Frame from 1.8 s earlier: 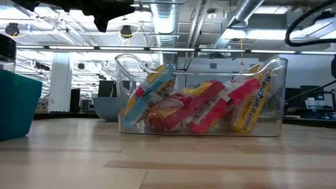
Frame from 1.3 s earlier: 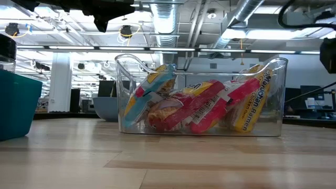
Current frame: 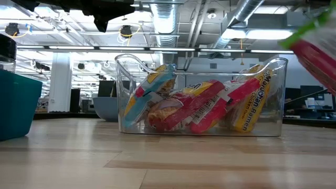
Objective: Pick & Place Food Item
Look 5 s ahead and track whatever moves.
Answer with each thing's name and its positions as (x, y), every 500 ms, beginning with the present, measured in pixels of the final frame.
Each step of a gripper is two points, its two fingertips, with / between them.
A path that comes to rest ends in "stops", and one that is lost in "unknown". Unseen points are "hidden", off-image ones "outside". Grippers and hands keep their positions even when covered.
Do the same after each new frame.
green and red ramen packet: (332, 48) (315, 1) (263, 4) (220, 12) (211, 36) (211, 53) (212, 66) (214, 71) (216, 75) stops
robot's right gripper: outside outside outside outside (200, 3)/(200, 3) (201, 17)/(201, 17) (207, 39)/(207, 39) (212, 57)/(212, 57) (218, 63)/(218, 64) (216, 63)/(219, 69) (213, 64)/(218, 73)

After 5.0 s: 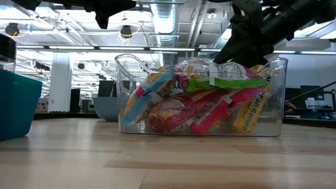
robot's right gripper: (214, 64)/(219, 73) (212, 70)/(217, 76) (216, 73)/(220, 77) (221, 41)/(223, 47) (225, 40)/(225, 41) (221, 62)/(221, 62) (214, 61)/(214, 61) (214, 60)/(214, 60) (211, 68)/(211, 68) (207, 72)/(207, 72) (207, 70)/(207, 70)

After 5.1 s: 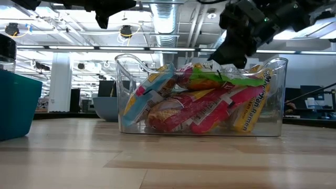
robot's left gripper: (136, 2)/outside (136, 2)/outside (136, 1)/outside (136, 1)/outside (136, 2)/outside outside outside outside outside outside outside
robot's right gripper: (206, 65)/(206, 65) (210, 51)/(210, 51) (216, 63)/(216, 63) (225, 70)/(225, 70) (213, 41)/(213, 41) (210, 8)/(210, 8) (206, 15)/(206, 15) outside outside outside outside

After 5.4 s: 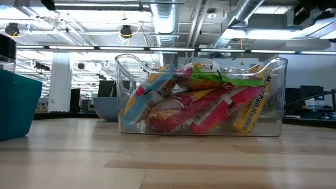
robot's left gripper: outside outside outside (87, 9)/(84, 3) (92, 31)/(90, 27) (95, 55)/(95, 53) stops
robot's right gripper: outside outside outside (272, 5)/(272, 5) (259, 31)/(259, 31) (256, 55)/(256, 55) stops

